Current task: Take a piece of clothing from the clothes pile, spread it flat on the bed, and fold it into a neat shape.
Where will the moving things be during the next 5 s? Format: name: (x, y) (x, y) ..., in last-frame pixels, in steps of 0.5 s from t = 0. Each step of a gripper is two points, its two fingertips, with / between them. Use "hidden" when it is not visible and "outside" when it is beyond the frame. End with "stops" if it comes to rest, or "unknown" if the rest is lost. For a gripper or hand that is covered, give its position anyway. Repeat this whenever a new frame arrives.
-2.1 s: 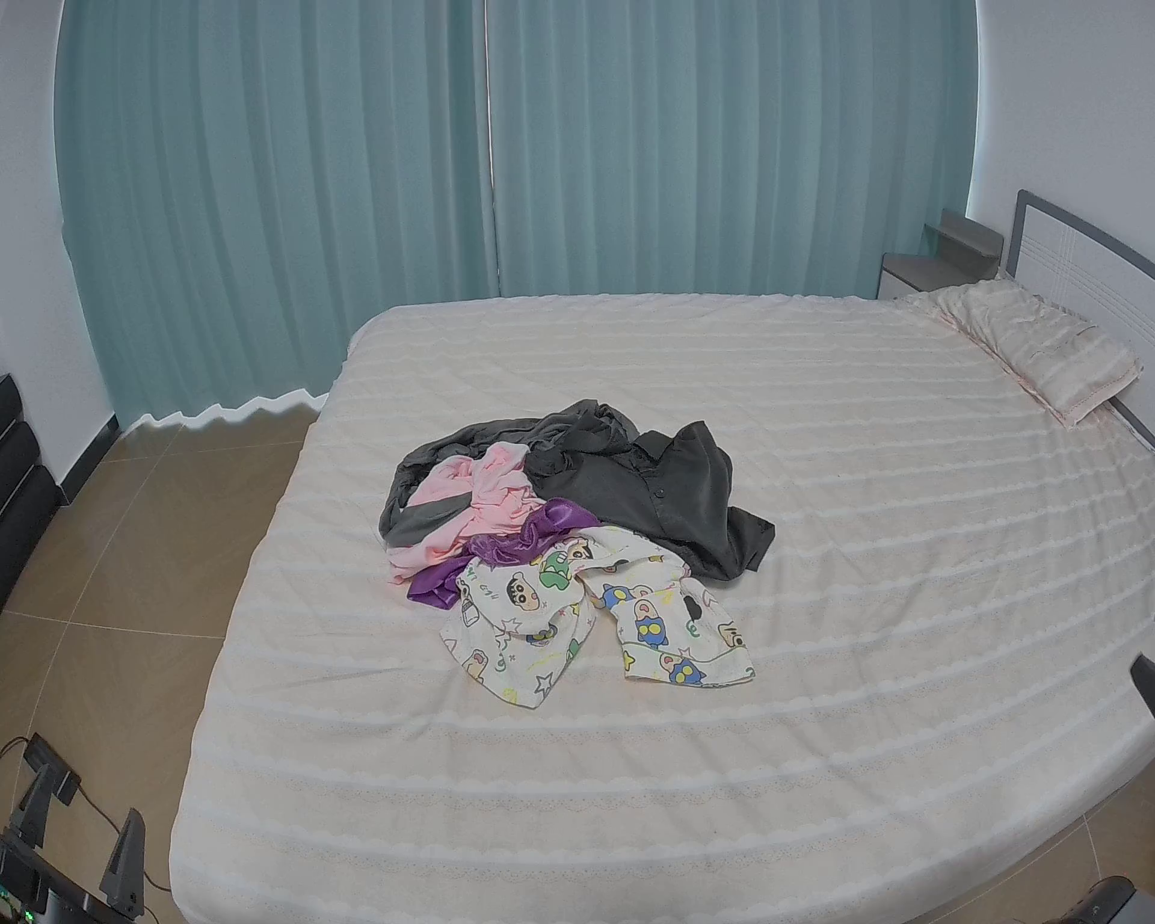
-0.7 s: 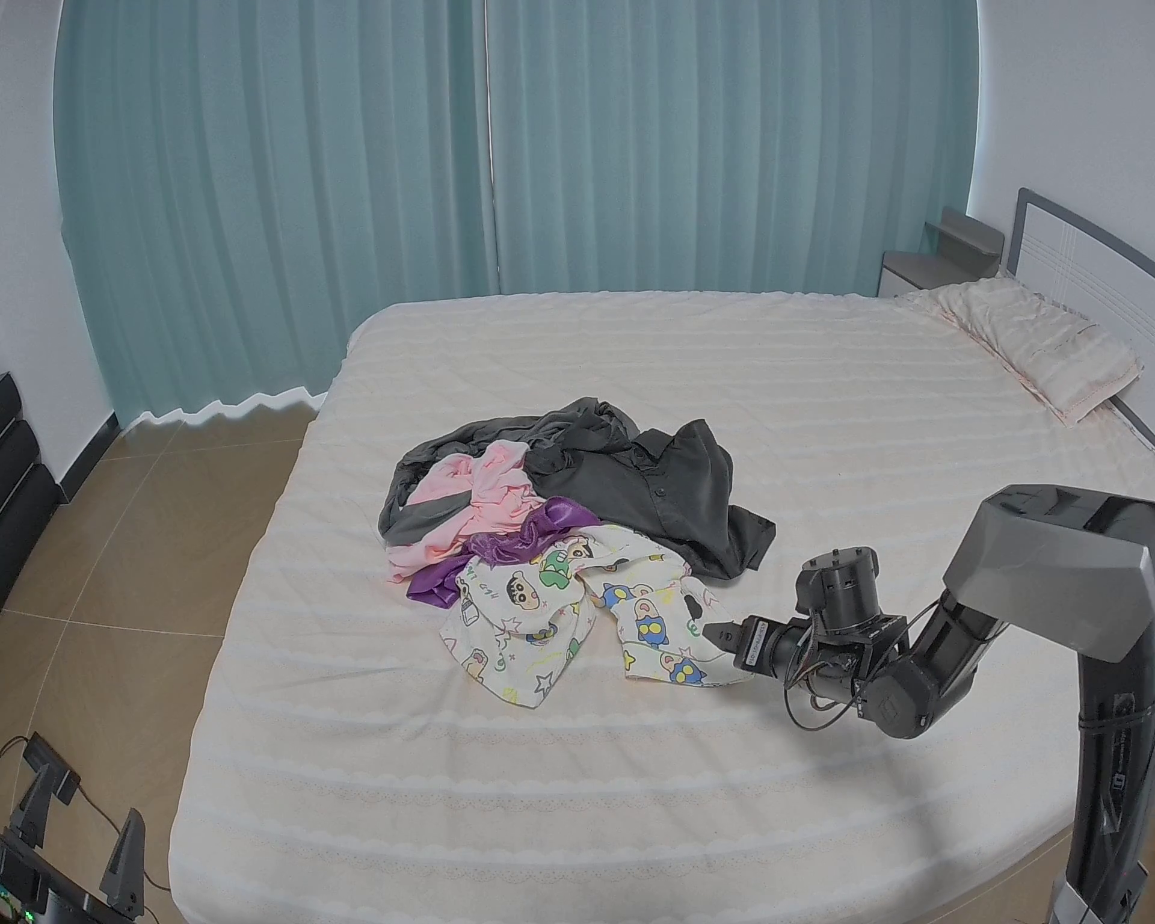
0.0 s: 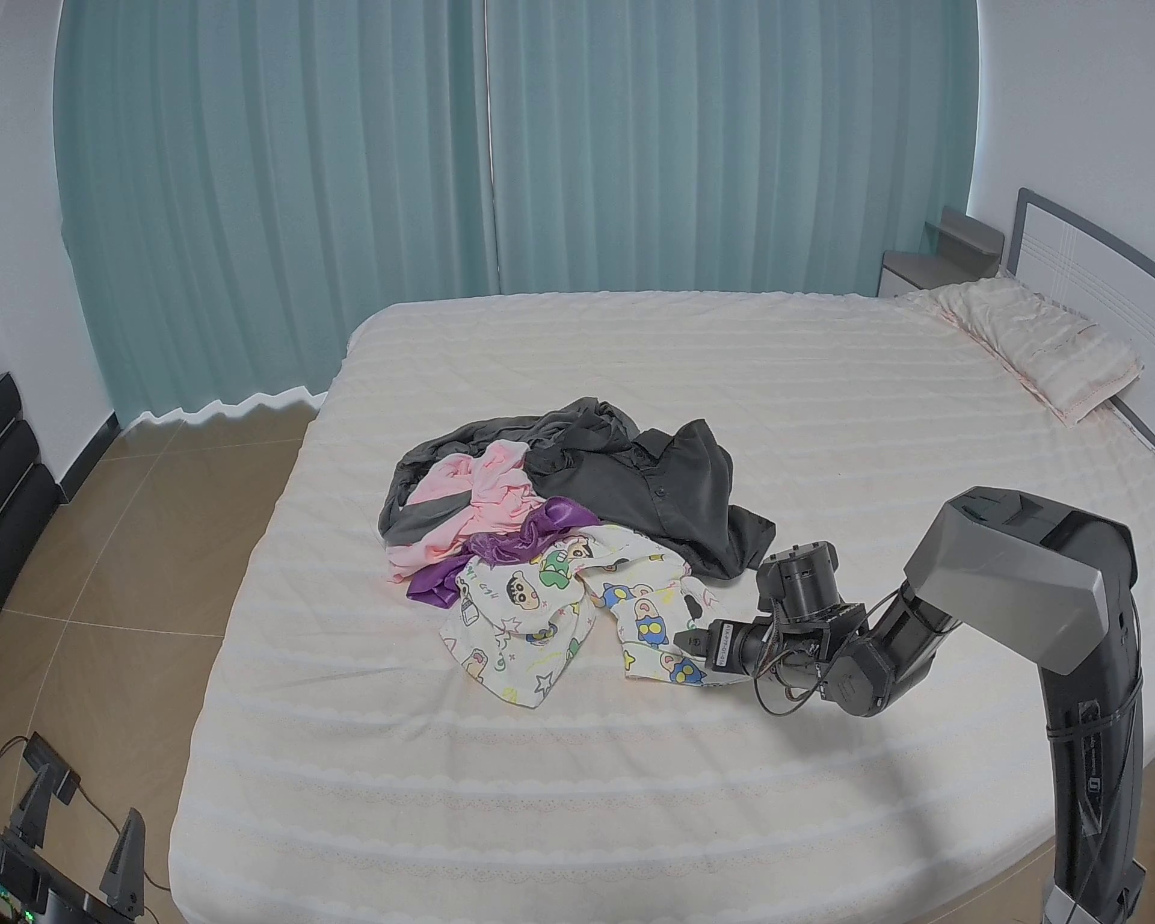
white cartoon-print shirt: (587, 608) (587, 608) (596, 611) (606, 613) (618, 616) (639, 617) (702, 600) (746, 582) (760, 565) (762, 557) (755, 555)
robot's left gripper: (54, 769)/(135, 812) (54, 769)/(135, 812) (54, 769)/(135, 812) (54, 769)/(136, 812) (23, 738)/(100, 786) (101, 666)/(184, 755) (310, 620)/(395, 702) (481, 673)/(579, 732) (496, 707)/(590, 751) (527, 710)/(624, 745) (542, 723)/(642, 751)
robot's right gripper: (681, 637)/(751, 648) (691, 649)/(721, 653) (720, 663)/(723, 664) (743, 675)/(746, 675) (793, 660)/(795, 659) (848, 547)/(849, 548) (915, 377)/(915, 379) (939, 271)/(939, 274) (934, 194)/(933, 199) (892, 148)/(892, 153) (846, 195)/(847, 200)

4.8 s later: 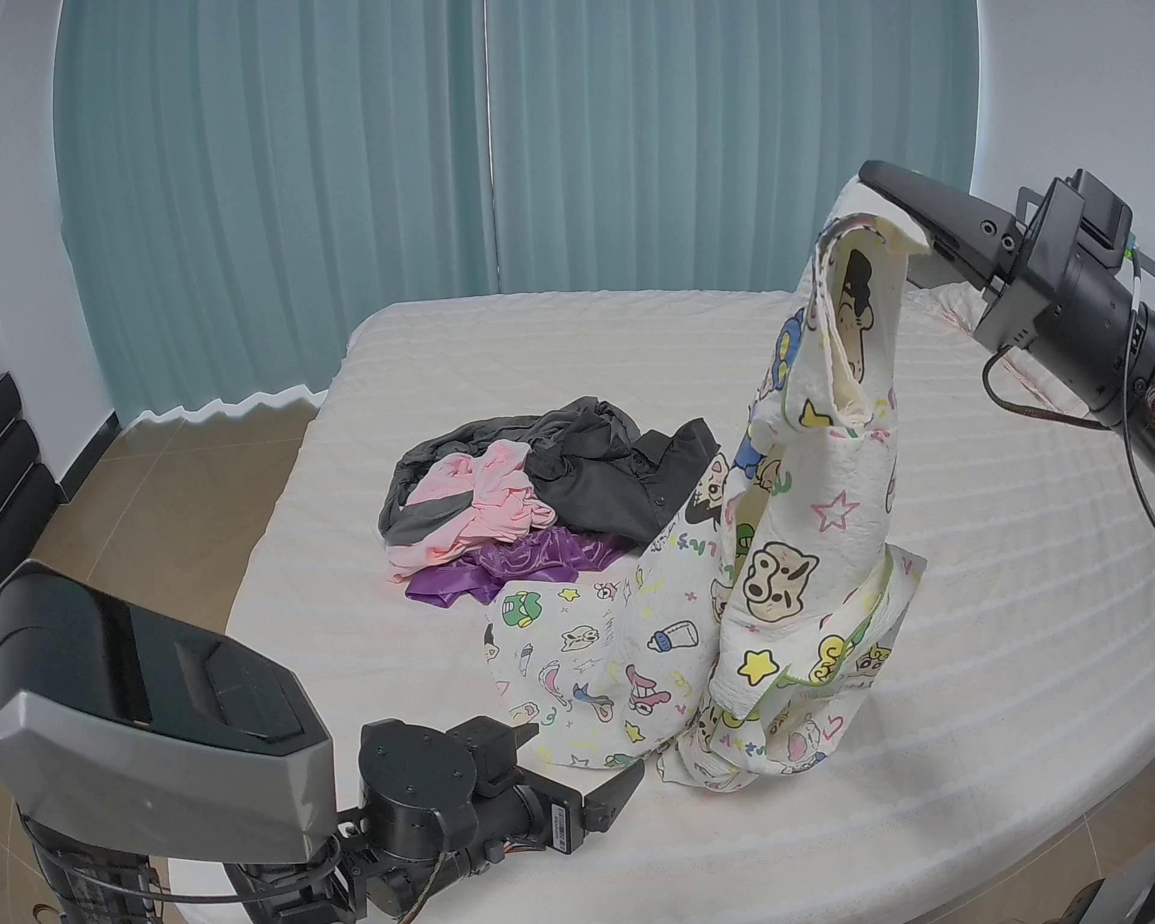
white cartoon-print shirt: (758, 558) (750, 551) (749, 543) (751, 540) (751, 545) (755, 575) (740, 608) (646, 534) (585, 650) (607, 653) (622, 646)
robot's left gripper: (533, 728)/(633, 762) (560, 722)/(657, 743) (572, 719)/(667, 738) (551, 658)/(639, 657) (576, 676)/(663, 681) (563, 691)/(567, 691) (438, 589)/(442, 589) (324, 392)/(328, 390) (359, 502)/(363, 499) (419, 564)/(422, 562) (420, 564)/(424, 562)
robot's right gripper: (865, 170)/(866, 175) (841, 164)/(841, 169) (841, 125)/(842, 131) (846, 121)/(847, 127) (835, 136)/(836, 141) (847, 172)/(849, 177) (869, 284)/(871, 288) (879, 181)/(881, 185) (784, 451)/(786, 455) (777, 503)/(779, 507) (801, 483)/(802, 488)

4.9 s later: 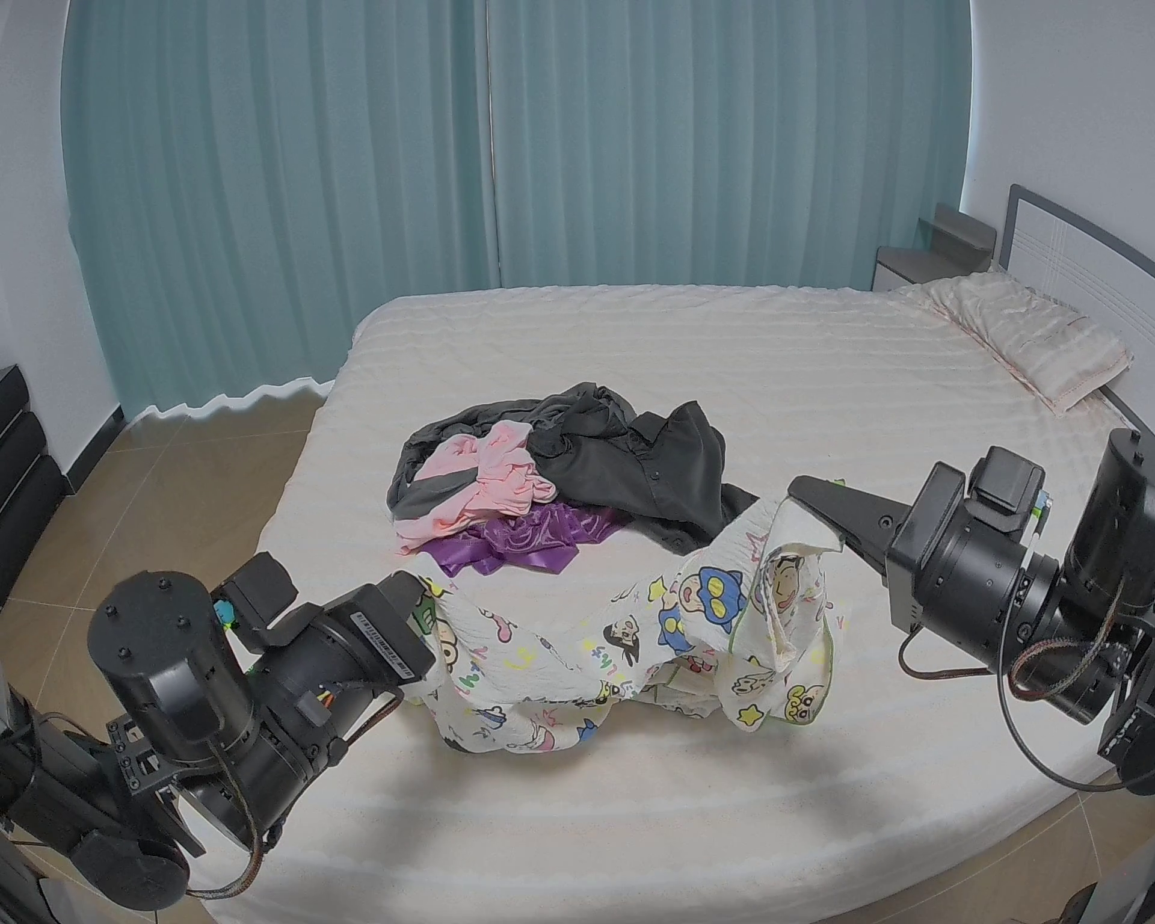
white cartoon-print shirt: (621, 648) (624, 641) (606, 642) (597, 644) (588, 646) (581, 648) (585, 648) (585, 650) (585, 650) (587, 650) (619, 641)
robot's left gripper: (420, 566)/(424, 564) (424, 557)/(428, 555) (425, 555)/(429, 553) (425, 551)/(429, 549) (425, 549)/(429, 547) (425, 549)/(429, 546) (424, 544)/(428, 542) (423, 544)/(426, 542) (422, 544)/(425, 541) (419, 543)/(422, 540) (379, 523)/(383, 521)
robot's right gripper: (798, 486)/(799, 491) (801, 484)/(802, 488) (809, 475)/(811, 479) (822, 463)/(824, 467) (833, 447)/(834, 451) (834, 445)/(835, 450) (841, 436)/(842, 441) (840, 437)/(841, 442) (844, 433)/(845, 437) (850, 430)/(851, 435) (897, 425)/(898, 429)

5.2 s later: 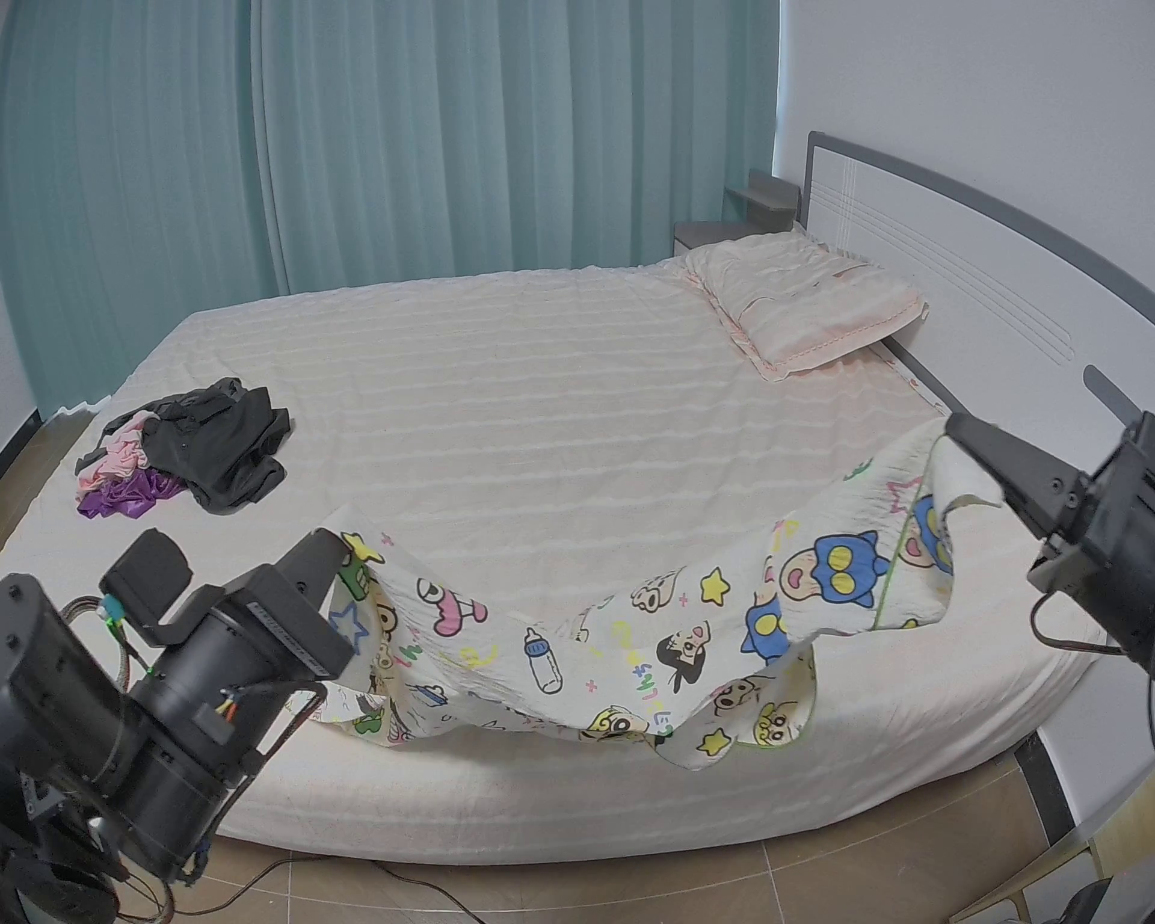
white cartoon-print shirt: (639, 635) (653, 706) (635, 697) (614, 621) (616, 623) (615, 665) (614, 696) (612, 719) (612, 734) stops
robot's left gripper: (348, 518)/(352, 515) (167, 444)/(169, 442) (247, 528)/(250, 526) (320, 428)/(324, 426) (373, 389)/(377, 387) (426, 441)/(430, 439) (440, 495)/(443, 494) (442, 530)/(446, 529) (436, 545)/(445, 541) (346, 553)/(409, 517) (317, 567)/(378, 529)
robot's right gripper: (954, 422)/(954, 425) outside (1061, 324)/(1058, 327) (921, 268)/(921, 271) (876, 266)/(878, 269) (832, 325)/(834, 327) (800, 394)/(802, 396) (782, 440)/(784, 442) (766, 473)/(772, 479) (761, 433)/(808, 475) (780, 446)/(824, 498)

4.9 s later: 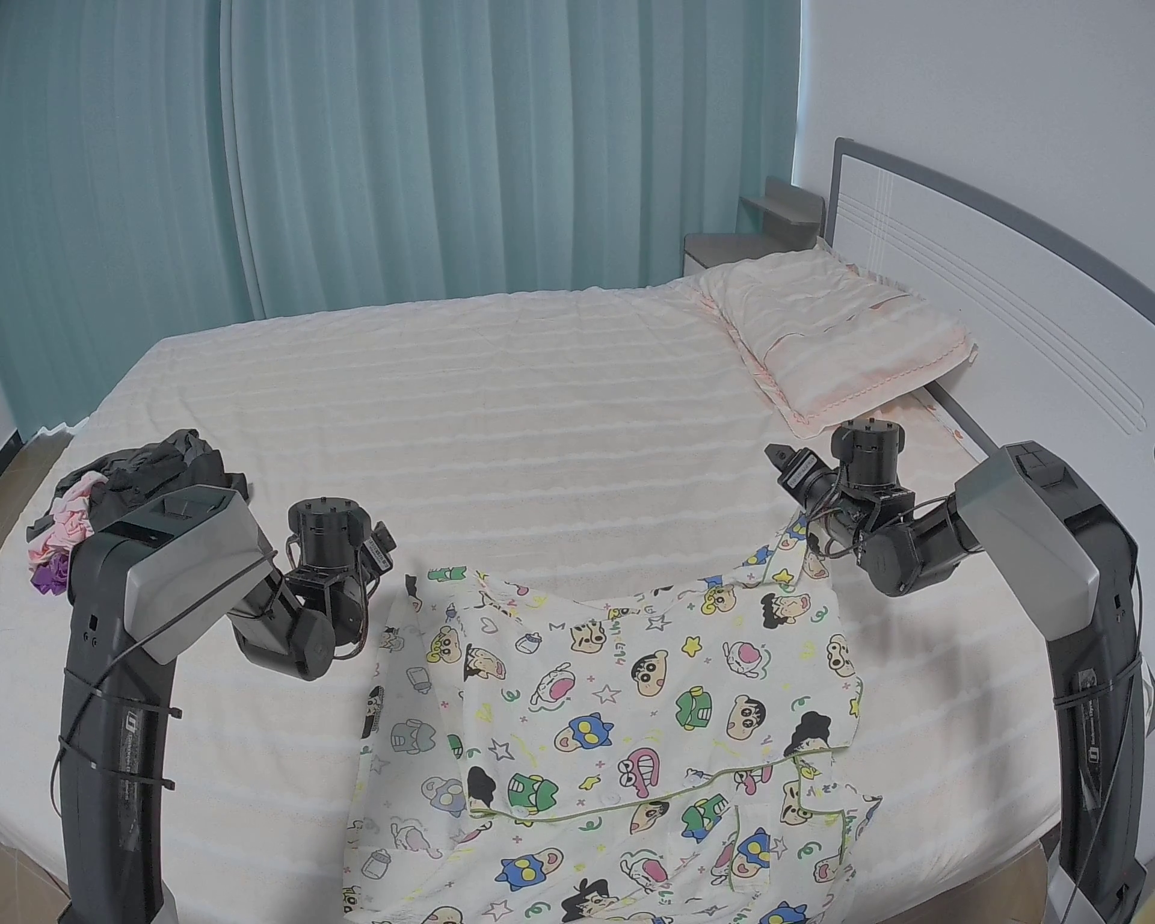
robot's left gripper: (318, 568)/(379, 530) (310, 571)/(372, 527) (318, 593)/(371, 531) (344, 609)/(392, 534) (341, 614)/(389, 538) (338, 612)/(385, 537) (337, 615)/(384, 539) (360, 669)/(410, 599) (363, 755)/(437, 719) (355, 749)/(440, 740) (392, 730)/(480, 728)
robot's right gripper: (774, 452)/(820, 499) (780, 486)/(823, 542) (768, 548)/(824, 591) (727, 575)/(787, 616) (722, 575)/(784, 610) (700, 466)/(756, 511) (705, 453)/(763, 491) (741, 501)/(800, 545) (789, 541)/(843, 595) (802, 531)/(853, 589) (802, 531)/(853, 588)

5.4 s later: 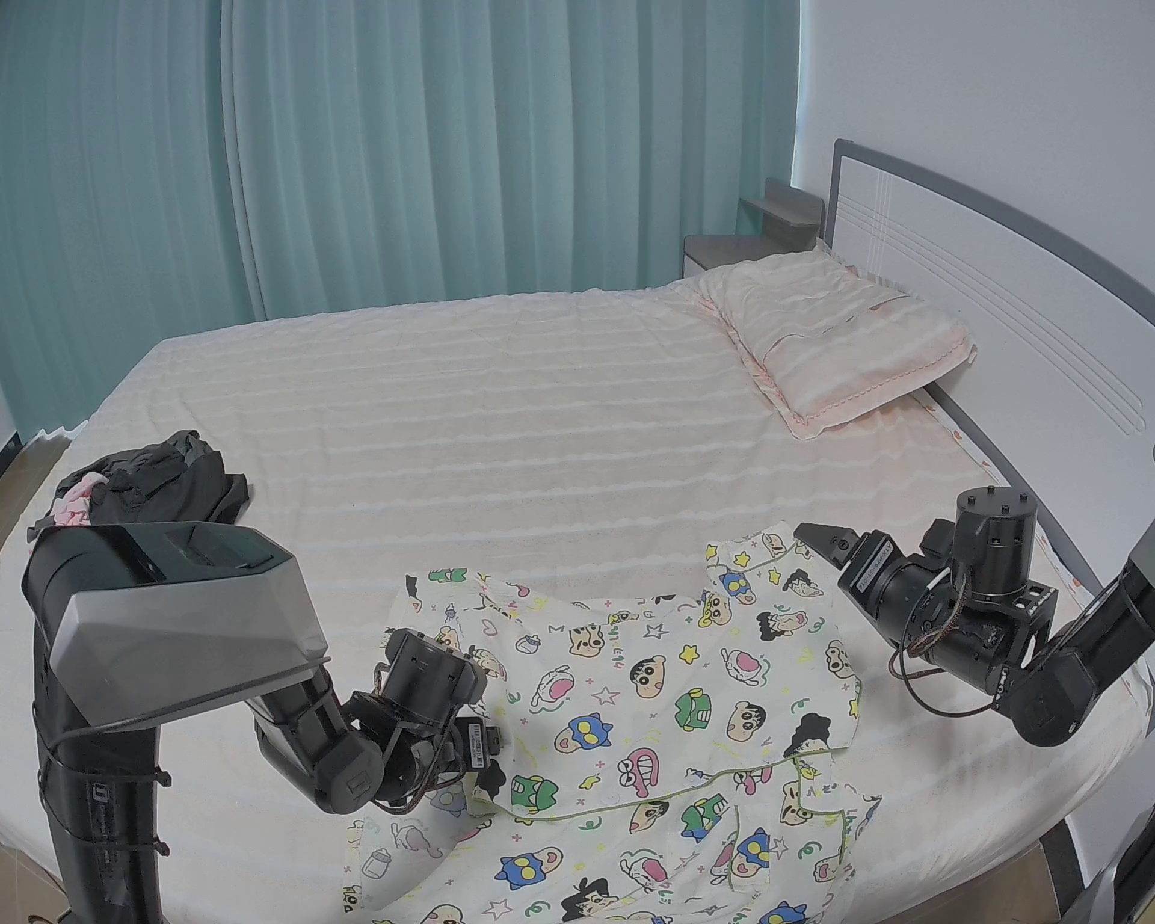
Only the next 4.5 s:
robot's left gripper: (408, 733)/(490, 732) (441, 732)/(445, 732) (413, 729)/(476, 724) (415, 719)/(497, 711) (443, 714)/(447, 713) (414, 703)/(418, 702) (363, 683)/(367, 683) (360, 670)/(364, 669) (370, 733)/(446, 712) (382, 759)/(455, 742)

